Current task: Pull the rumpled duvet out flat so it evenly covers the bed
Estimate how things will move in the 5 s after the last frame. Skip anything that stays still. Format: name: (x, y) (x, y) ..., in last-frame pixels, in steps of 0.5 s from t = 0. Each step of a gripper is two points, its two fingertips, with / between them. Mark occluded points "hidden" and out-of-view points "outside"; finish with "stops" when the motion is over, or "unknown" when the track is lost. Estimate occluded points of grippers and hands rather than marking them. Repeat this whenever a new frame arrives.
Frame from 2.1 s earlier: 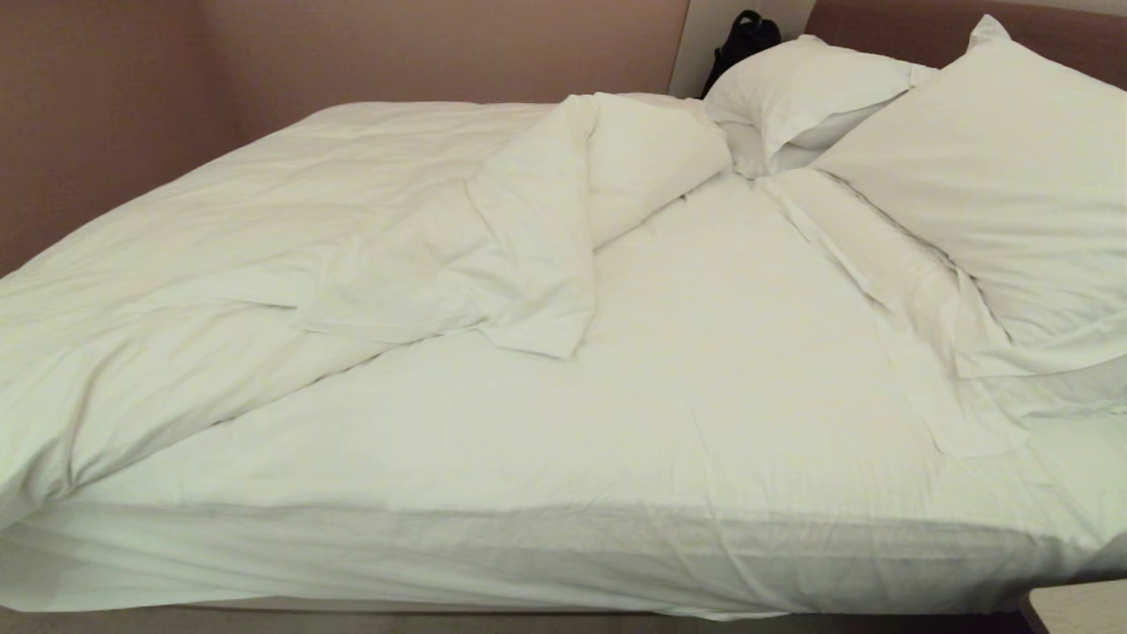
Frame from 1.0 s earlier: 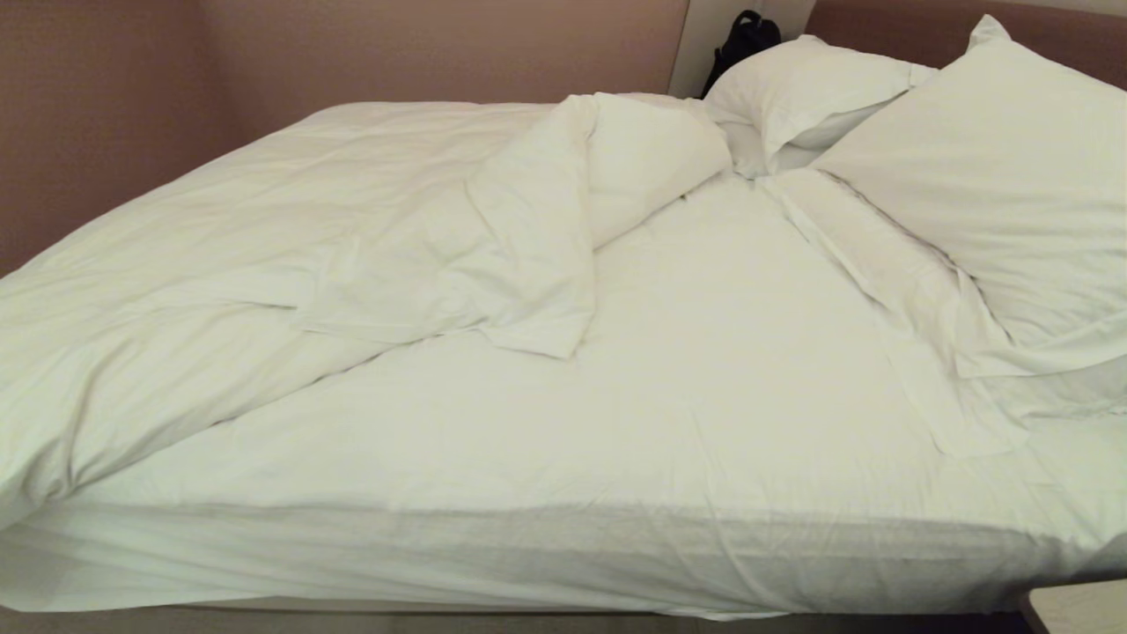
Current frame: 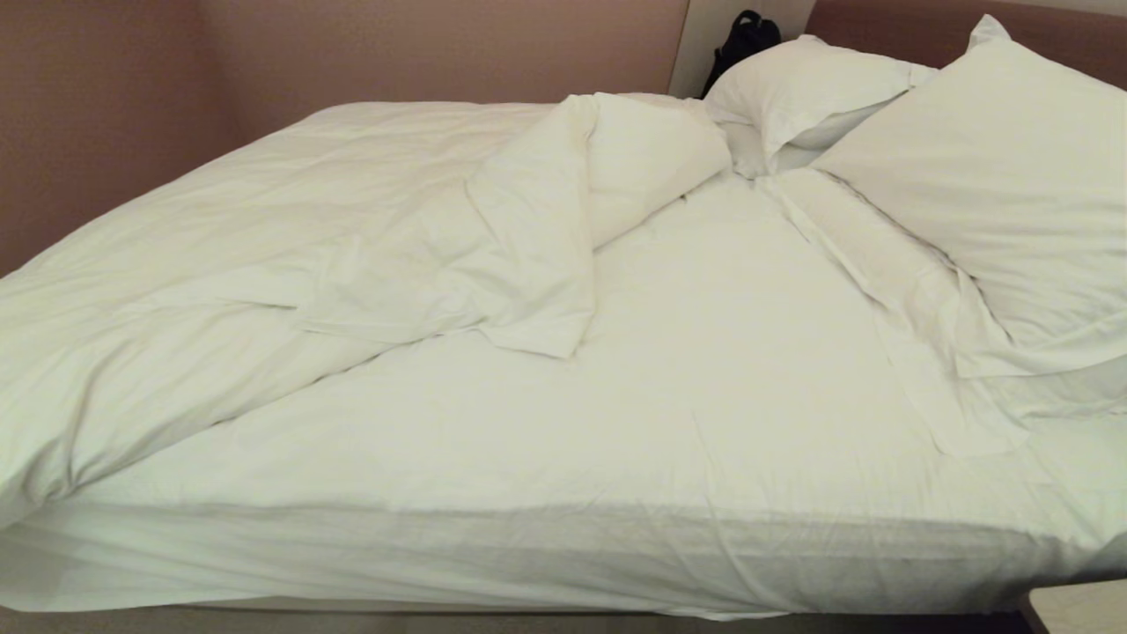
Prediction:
robot's left gripper: outside (49, 476)/(52, 476) (247, 315)/(249, 315) (337, 311)/(339, 311) (376, 315)/(378, 314) (468, 296)/(470, 296) (548, 312)/(550, 313) (581, 325)/(589, 329) (556, 314)/(599, 334) (566, 330)/(620, 357) (569, 328)/(625, 357)

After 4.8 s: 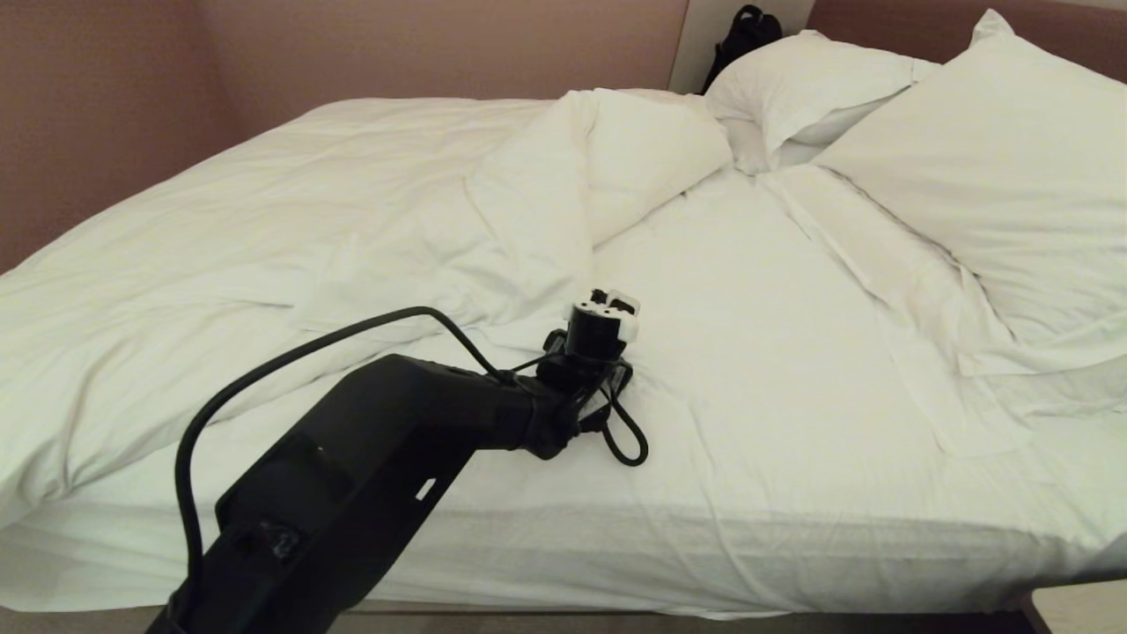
white duvet: (313, 271) (313, 271) (313, 271) (313, 271) (313, 271) (314, 271) (316, 269) (320, 269) (334, 275) (365, 294) (395, 316)
robot's left gripper: (570, 330)/(627, 358) (564, 328)/(619, 358) (532, 314)/(586, 342) (519, 314)/(574, 341) (524, 313)/(566, 332) (545, 317)/(549, 318) (553, 284)/(557, 286) (596, 256)/(601, 257) (689, 249)/(694, 250) (767, 247)/(773, 249) (833, 234)/(841, 236)

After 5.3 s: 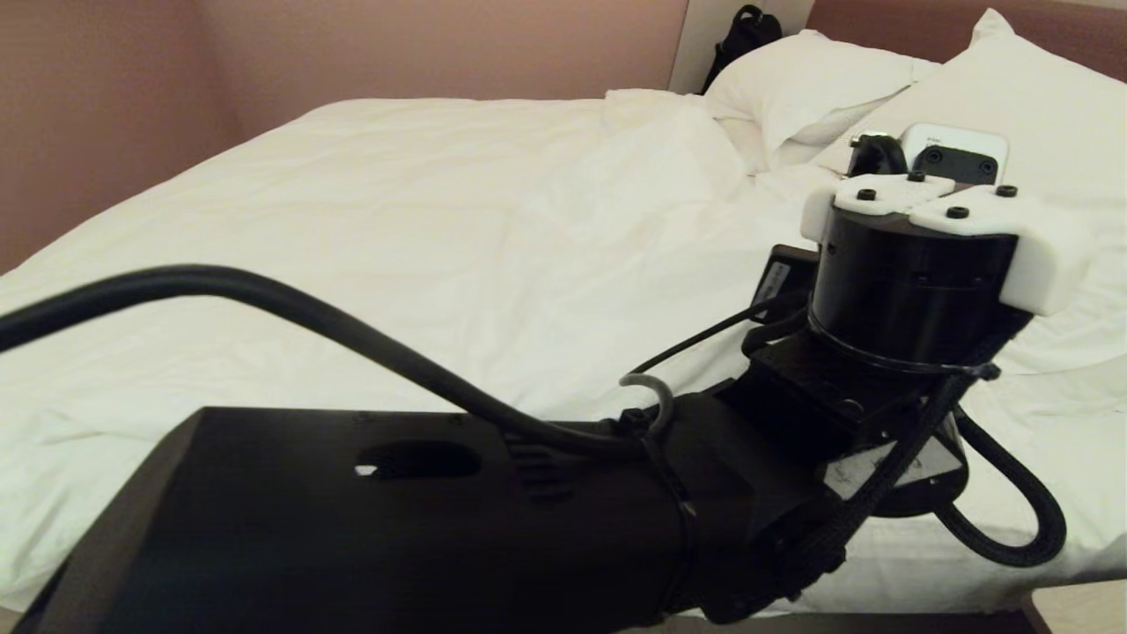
white duvet: (410, 328) (422, 339) (433, 351) (441, 361) (442, 365) stops
robot's left gripper: (866, 245)/(875, 247) (932, 268)/(943, 271) (921, 283)/(932, 286) (885, 309)/(900, 313) (824, 323)/(919, 349) (824, 370)/(961, 417) (763, 378)/(899, 429) (595, 295)/(705, 321) (400, 222)/(505, 227) (251, 235)/(368, 230) (216, 265)/(331, 259)

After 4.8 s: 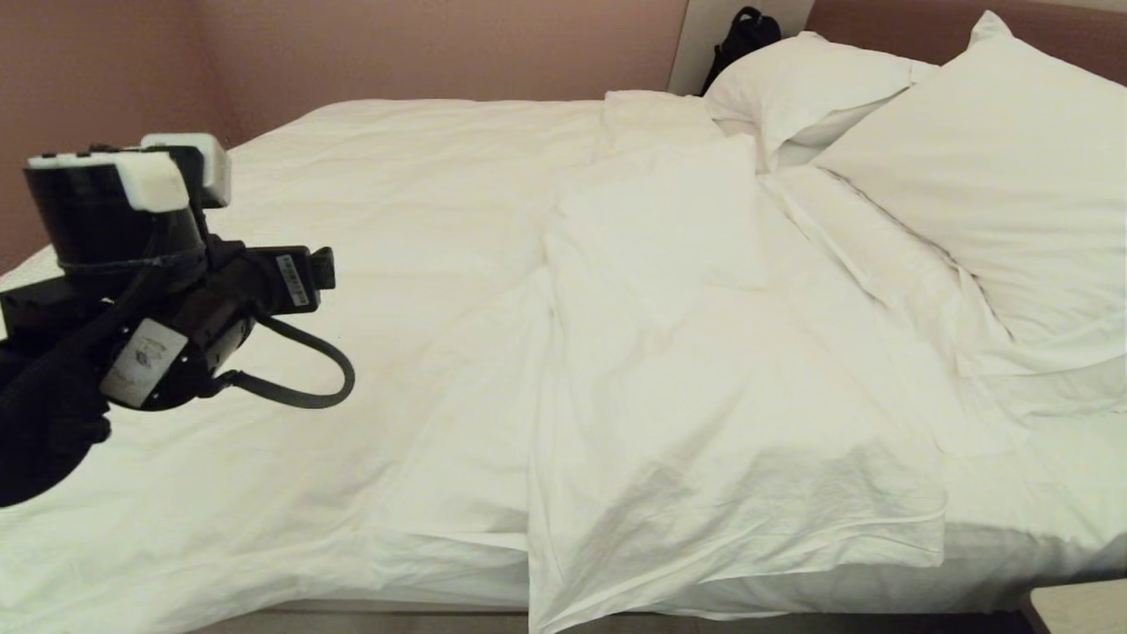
robot's left gripper: (216, 255)/(334, 247) (243, 262)/(314, 261) (248, 254)/(251, 254) (192, 245)/(196, 246) (34, 322)/(38, 322) outside outside outside outside outside outside

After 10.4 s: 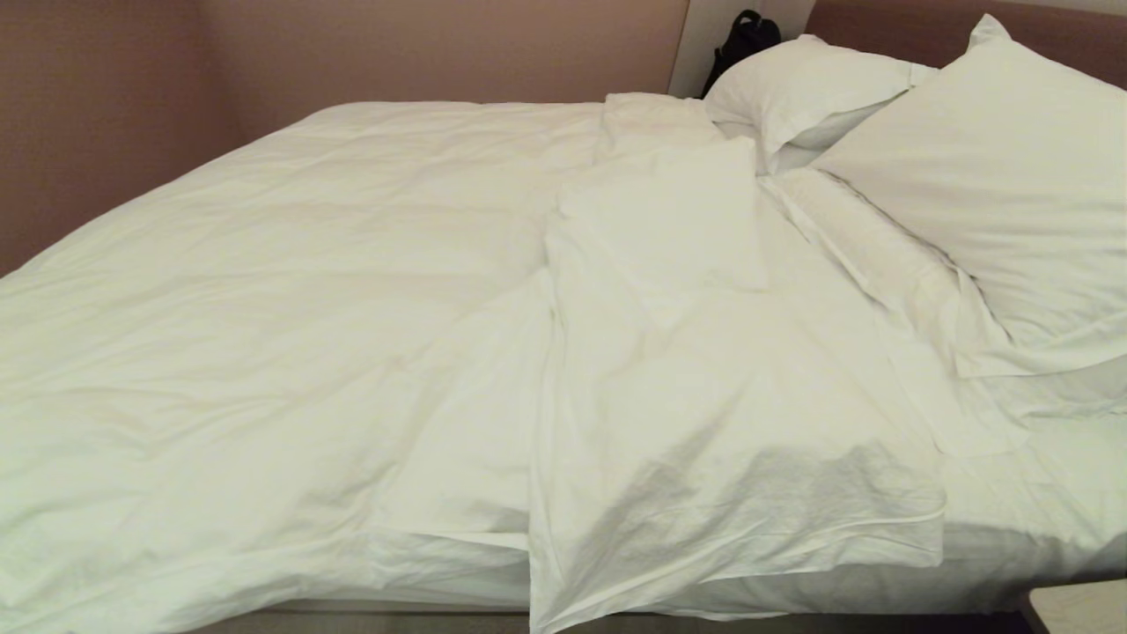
robot's right gripper: outside outside outside outside (1099, 555)/(1099, 555) (992, 514)/(992, 514) (940, 474)/(940, 474) (891, 394)/(891, 395) (850, 363)/(851, 363) (836, 356)/(857, 361) (827, 358)/(875, 371)

